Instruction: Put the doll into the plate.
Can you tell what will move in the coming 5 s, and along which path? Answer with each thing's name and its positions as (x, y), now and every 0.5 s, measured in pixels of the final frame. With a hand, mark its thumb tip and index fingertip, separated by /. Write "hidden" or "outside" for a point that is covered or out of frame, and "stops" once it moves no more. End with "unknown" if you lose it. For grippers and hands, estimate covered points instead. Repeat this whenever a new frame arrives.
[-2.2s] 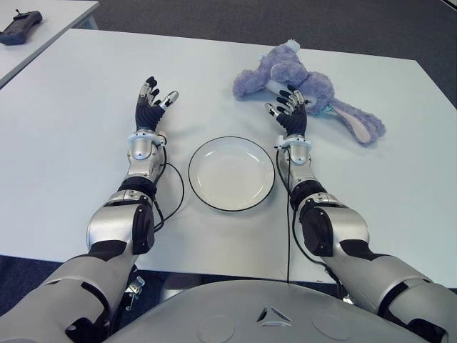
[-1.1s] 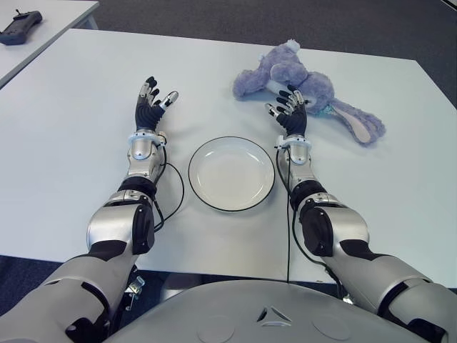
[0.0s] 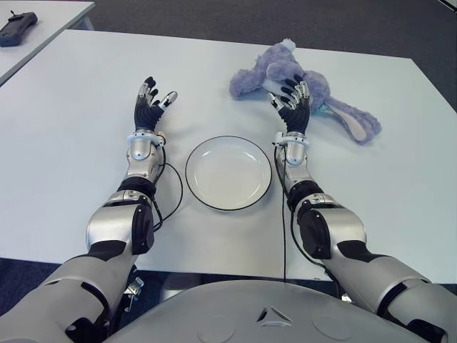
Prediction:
right robot hand: (270, 94)/(296, 76) (272, 87)/(296, 70) (272, 84)/(295, 66) (272, 84)/(295, 63) (271, 83)/(294, 61) (276, 86)/(300, 62) (281, 90)/(307, 64) (282, 89)/(308, 64) (281, 88)/(306, 64) (289, 78)/(316, 52) (299, 66)/(328, 38)

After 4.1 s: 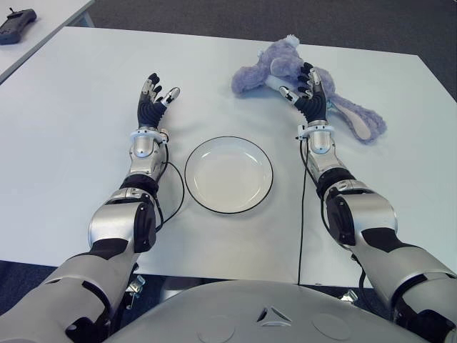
right robot hand: (281, 88)/(306, 64) (291, 76)/(318, 49) (301, 64)/(331, 35) (309, 54)/(341, 23) (311, 50)/(343, 20) (309, 49)/(341, 18) (313, 50)/(343, 18) (314, 54)/(342, 20) (311, 60)/(337, 26) (312, 69)/(333, 35) (314, 80)/(332, 48)

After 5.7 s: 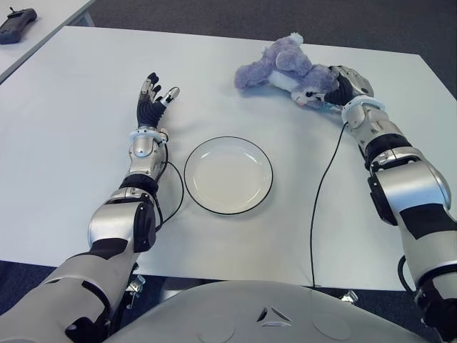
purple plush rabbit doll: (303, 83) (300, 84) (300, 84) (300, 84) (300, 85) (303, 86) (307, 86) (310, 88) (312, 91) (312, 94) (311, 96)
right robot hand: (311, 96)/(326, 69) (305, 104)/(321, 76) (304, 104)/(320, 77) (308, 100)/(323, 78) (313, 96)/(326, 80) (318, 96)/(331, 83) (324, 99)/(338, 87) (328, 102)/(342, 91) (330, 106)/(344, 94) stops

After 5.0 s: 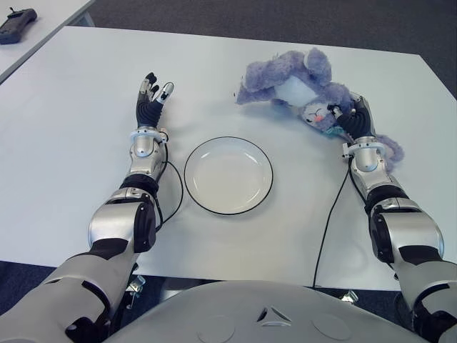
purple plush rabbit doll: (311, 96) (308, 93) (306, 89) (302, 71) (293, 58) (282, 52) (265, 64) (246, 81) (235, 95) (228, 112) (223, 127)
right robot hand: (330, 108)/(344, 94) (328, 104)/(343, 87) (328, 99)/(345, 83) (331, 81)/(346, 62) (332, 71)/(346, 50) (326, 69)/(341, 42) (315, 77)/(329, 49) (301, 89)/(314, 61) (292, 102)/(303, 75) (284, 114)/(292, 87) (276, 126)/(282, 99)

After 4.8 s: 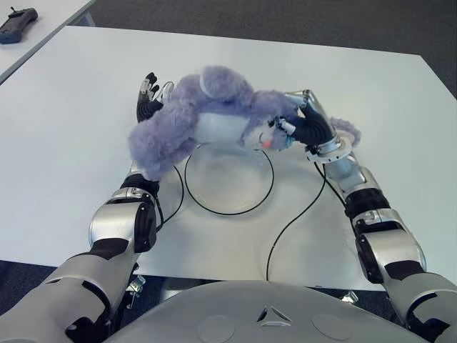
purple plush rabbit doll: (225, 124) (221, 131) (216, 138) (213, 143) (213, 145) (211, 146) (211, 147) (211, 151) (208, 155) (206, 158) (206, 158)
right robot hand: (278, 122)/(284, 95) (273, 132)/(278, 105) (267, 141)/(271, 116) (263, 147)/(266, 123) (261, 149)/(264, 125) (258, 152)/(261, 127) (256, 153)/(256, 129) (258, 162)/(250, 131) (257, 169)/(246, 135) (256, 175)/(243, 138) (257, 175)/(242, 139)

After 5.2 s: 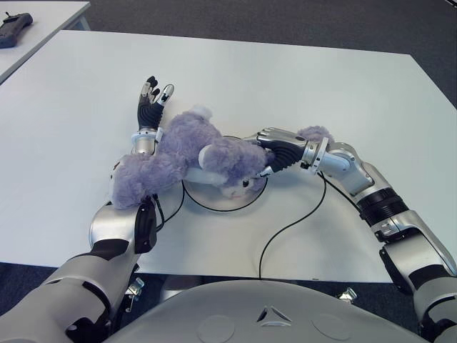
purple plush rabbit doll: (206, 158) (203, 159) (201, 154) (200, 151) stops
right robot hand: (258, 175)/(241, 139) (260, 178)/(239, 140) (257, 175)/(237, 135) (259, 162)/(238, 119) (265, 142)/(240, 96) (267, 139)/(242, 93) (267, 138)/(242, 92) (276, 123)/(250, 80) (299, 97)/(266, 45) (311, 72)/(288, 9) (315, 61)/(303, 0)

